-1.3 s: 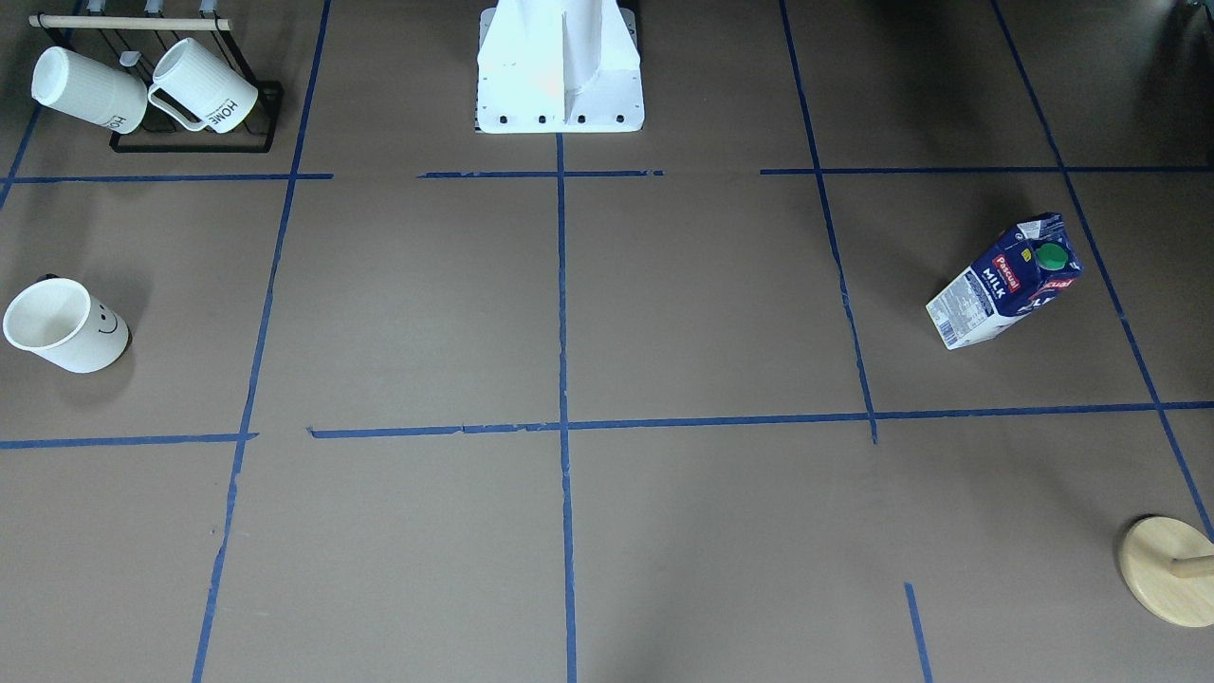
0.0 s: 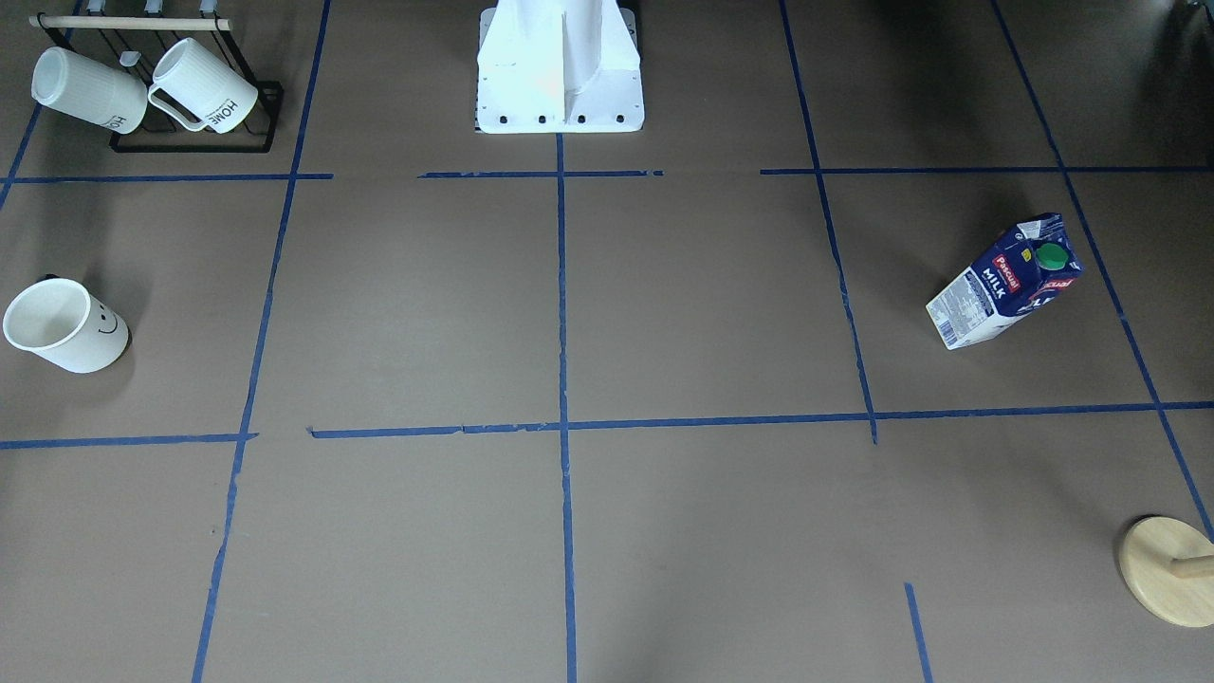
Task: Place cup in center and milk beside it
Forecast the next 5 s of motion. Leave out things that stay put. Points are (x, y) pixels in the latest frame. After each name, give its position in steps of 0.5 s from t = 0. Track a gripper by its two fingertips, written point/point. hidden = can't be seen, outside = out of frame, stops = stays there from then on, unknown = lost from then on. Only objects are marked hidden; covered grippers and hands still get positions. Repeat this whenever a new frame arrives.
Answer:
white cup with black handle: (66, 324) (66, 324) (66, 324) (66, 324) (99, 343) (133, 364) (182, 381) (317, 376) (452, 372) (510, 369) (520, 367)
robot's right gripper: outside outside (40, 321)/outside (62, 318)/outside (41, 334)/(30, 339) (40, 354)/(36, 355) (150, 389)/(144, 390) (354, 383)/(349, 383) (452, 368)/(448, 368) (484, 364)/(479, 363) (494, 359)/(490, 359)

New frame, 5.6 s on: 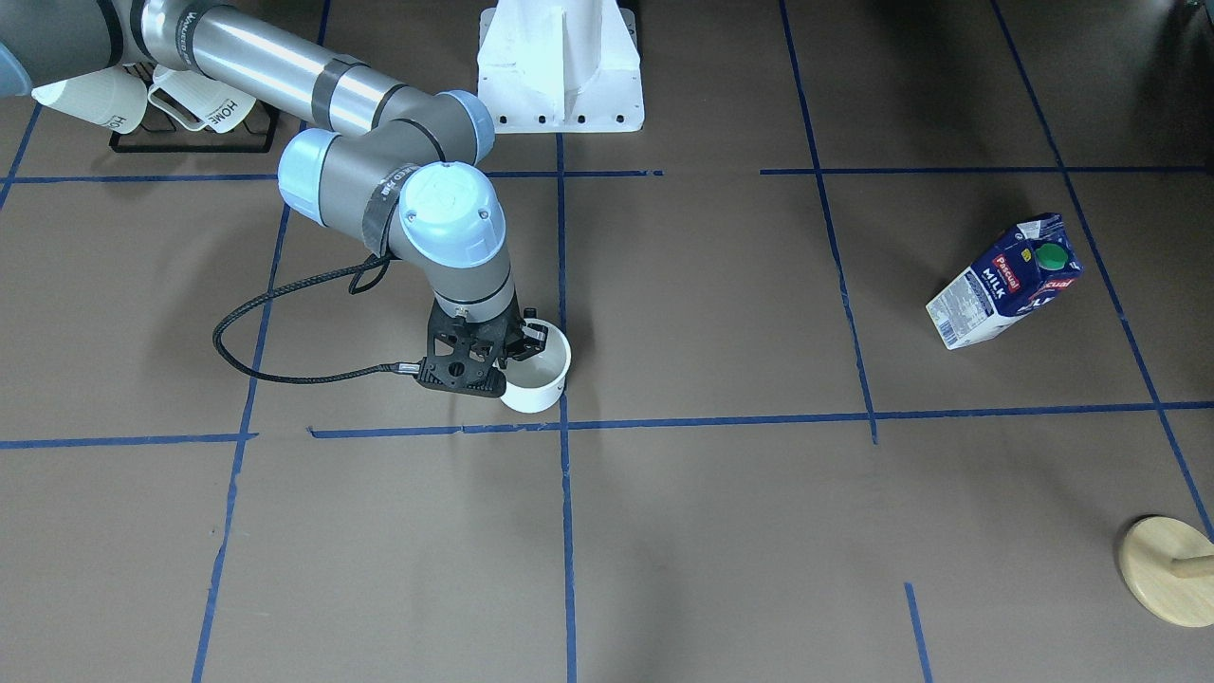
blue and white milk carton: (1003, 283) (1003, 283) (1003, 283) (1003, 283) (1003, 283) (1003, 283) (1003, 283) (1003, 283) (1003, 283) (1003, 283) (939, 291)
robot's left gripper: outside/(1211, 168) outside/(1212, 167) outside outside outside outside/(1206, 213) (1157, 220)/(1089, 218) (1109, 229)/(1042, 231) (1089, 239)/(1023, 244) (1072, 246)/(1007, 251) (1032, 271)/(1002, 273)
robot's right gripper: (506, 363)/(493, 361) (519, 369)/(458, 361) (370, 385)/(285, 383) (68, 371)/outside outside outside stops

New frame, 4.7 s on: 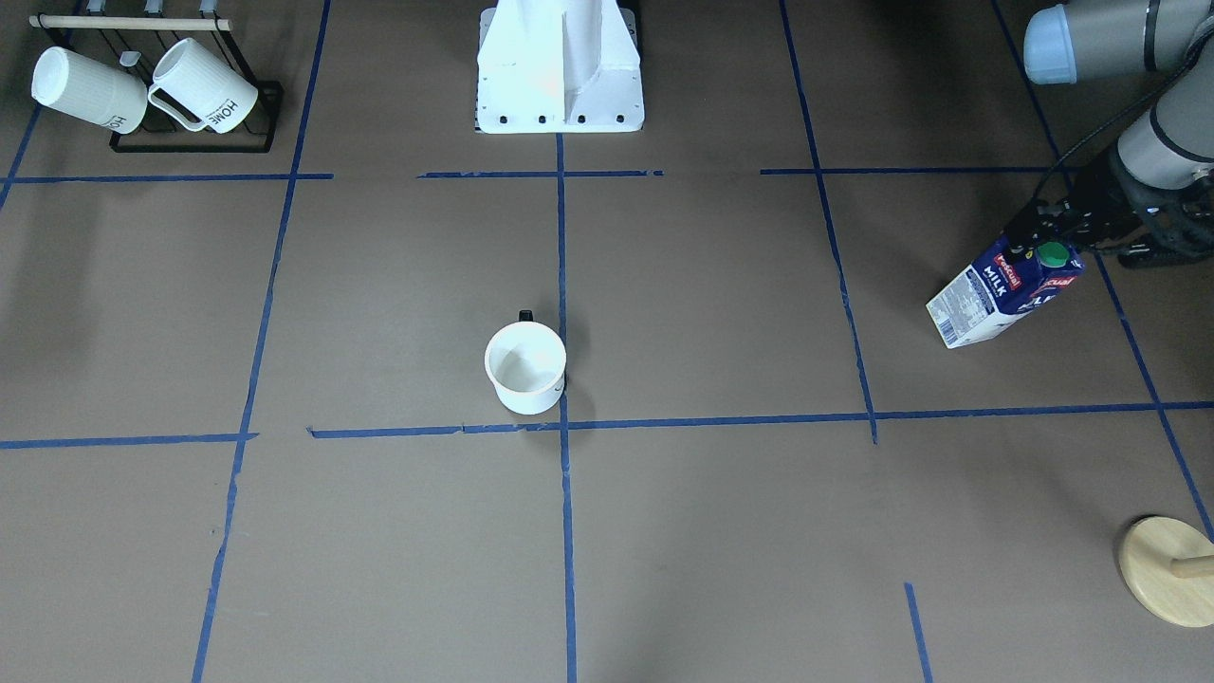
blue and white milk carton: (1003, 283) (878, 298) (752, 313) (684, 327) (634, 339) (608, 346) stops
robot's left gripper: (1055, 258)/(1006, 262) (1006, 283)/(974, 282) (802, 286)/(768, 285) (683, 311)/(648, 310) (641, 324)/(607, 325) (627, 330)/(588, 331) (678, 324)/(597, 326) (905, 321)/(816, 311) (1172, 289)/(1084, 269) outside/(1175, 226) outside/(1187, 206)

